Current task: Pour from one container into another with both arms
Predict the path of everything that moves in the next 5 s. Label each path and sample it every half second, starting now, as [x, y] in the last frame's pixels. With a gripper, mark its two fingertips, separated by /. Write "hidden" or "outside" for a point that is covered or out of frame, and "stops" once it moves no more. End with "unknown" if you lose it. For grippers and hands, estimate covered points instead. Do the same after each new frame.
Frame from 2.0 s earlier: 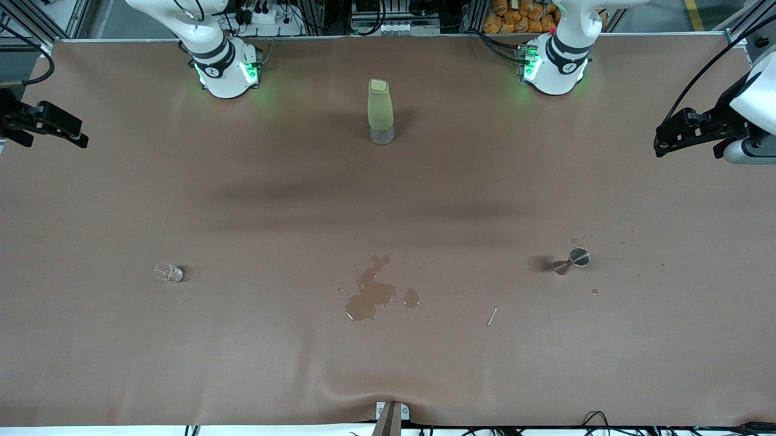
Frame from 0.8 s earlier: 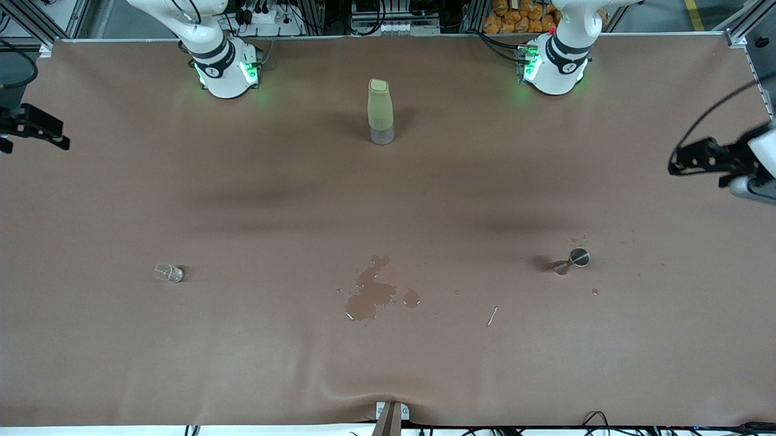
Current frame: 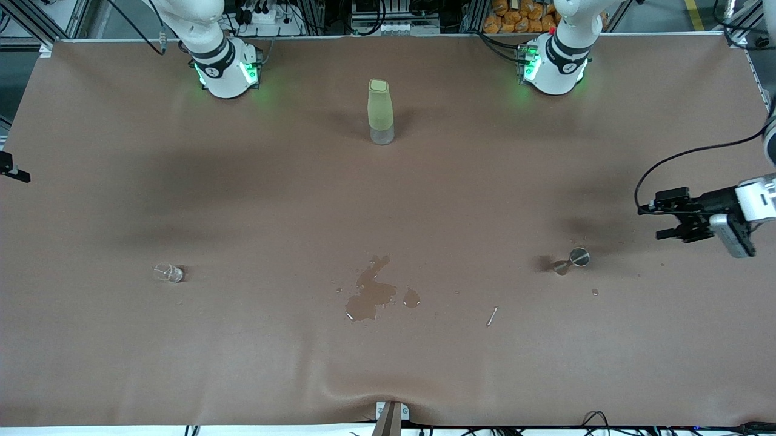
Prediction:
metal jigger: [572, 260] [572, 260] [572, 260] [572, 260] [572, 260] [572, 261] [571, 261] [571, 263] [574, 276] stops
robot's left gripper: [639, 213]/[656, 236] [607, 226]/[616, 252] [594, 243]/[601, 266] [580, 250]/[587, 271] [571, 255]/[577, 274] [564, 258]/[570, 273] [564, 262]/[566, 270] [562, 263]/[564, 270] [565, 275]/[567, 283] stops
robot's right gripper: outside/[31, 182] [35, 225]/[64, 198] [73, 241]/[97, 212] [111, 259]/[129, 228] [131, 270]/[148, 240] [135, 278]/[154, 249] [149, 284]/[168, 256] [160, 291]/[179, 263] [165, 292]/[184, 265] [173, 294]/[190, 270] [185, 288]/[189, 281]

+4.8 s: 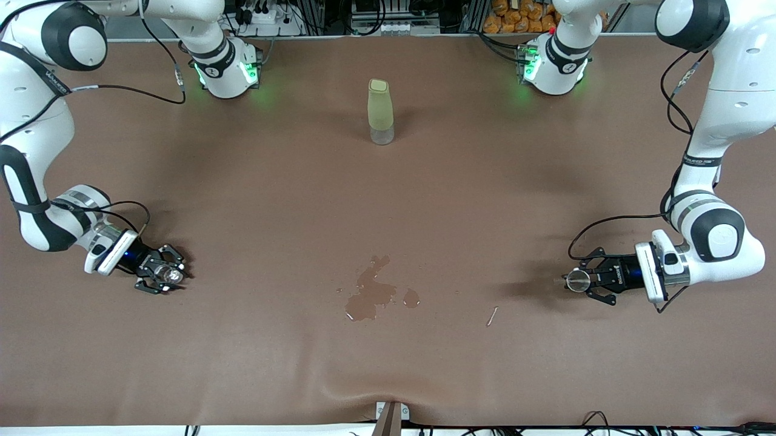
small clear glass: [171, 274] [170, 279] [194, 295] [219, 301] [263, 293] [329, 265] [375, 247] [395, 242] [401, 245] [398, 251] [390, 259]
metal jigger: [572, 282] [576, 281] [579, 277] [587, 270] [573, 269] [513, 287] [463, 299] [420, 300] [381, 293] [375, 293] [389, 303]
robot's left gripper: [563, 279]/[565, 287] [567, 278]/[569, 286] [570, 273]/[572, 281] [579, 265]/[580, 274] [567, 265]/[568, 273] [509, 284]/[511, 292] [447, 303]/[450, 312] [410, 305]/[413, 314] [376, 294]/[380, 303] [370, 294]/[373, 303] [384, 304]/[388, 313]
robot's right gripper: [182, 290]/[191, 277] [189, 291]/[192, 287] [216, 306]/[218, 302] [246, 312]/[248, 307] [290, 303]/[292, 297] [358, 271]/[359, 265] [417, 247]/[418, 241] [432, 239]/[433, 233] [434, 246]/[435, 240] [430, 251]/[432, 245] [425, 260]/[426, 256]

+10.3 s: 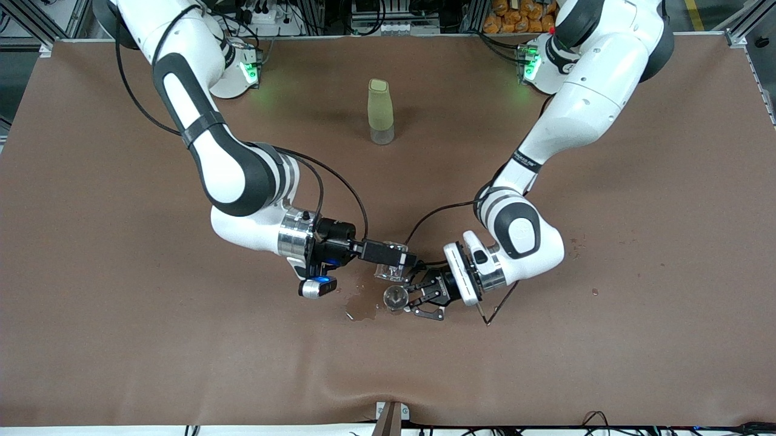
small clear glass: [393, 263] [385, 271] [376, 279] [333, 296] [289, 312] [246, 326] [203, 316] [170, 307] [164, 300] [160, 294] [162, 294]
metal jigger: [395, 299] [440, 306] [485, 312] [518, 294] [551, 276] [582, 259] stops
robot's left gripper: [389, 301]/[392, 310] [413, 311]/[416, 320] [476, 313]/[479, 321] [543, 291]/[545, 300] [573, 269]/[575, 277] [575, 259]/[577, 266] [578, 249]/[583, 271] [612, 238]/[617, 270] [652, 237]/[657, 270] [656, 232]/[670, 265] [635, 223]/[664, 250]
robot's right gripper: [428, 264]/[428, 264] [423, 269]/[424, 268] [411, 280]/[412, 277] [381, 297]/[383, 293] [328, 324]/[330, 320] [273, 335]/[275, 331] [224, 326]/[226, 322] [189, 315]/[191, 311] [183, 309]/[185, 304] [170, 314]/[181, 294] [157, 316]/[174, 285]

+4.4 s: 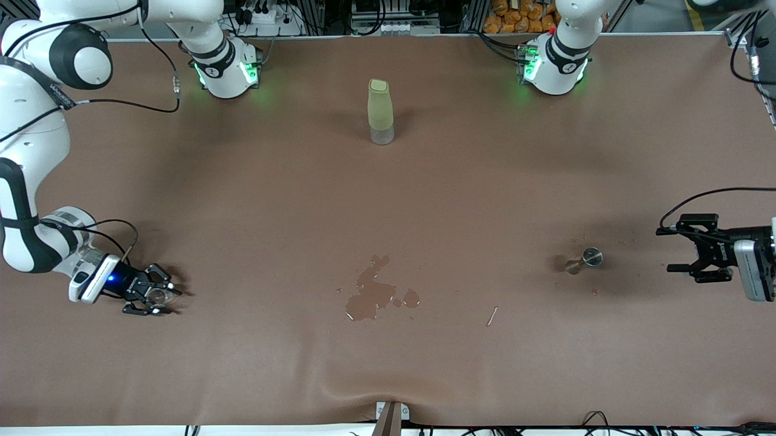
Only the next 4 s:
robot's left gripper: [657, 234]/[667, 267] [643, 224]/[670, 252] [608, 212]/[645, 227] [597, 204]/[642, 211] [645, 205]/[692, 209] [671, 204]/[719, 209] [671, 195]/[723, 197] [658, 179]/[712, 178] [647, 162]/[700, 159]
robot's right gripper: [172, 312]/[181, 296] [158, 316]/[175, 286] [139, 318]/[157, 286] [136, 322]/[153, 287] [128, 327]/[148, 288] [111, 303]/[140, 264] [73, 247]/[115, 219] [41, 178]/[90, 167] [38, 145]/[84, 146]

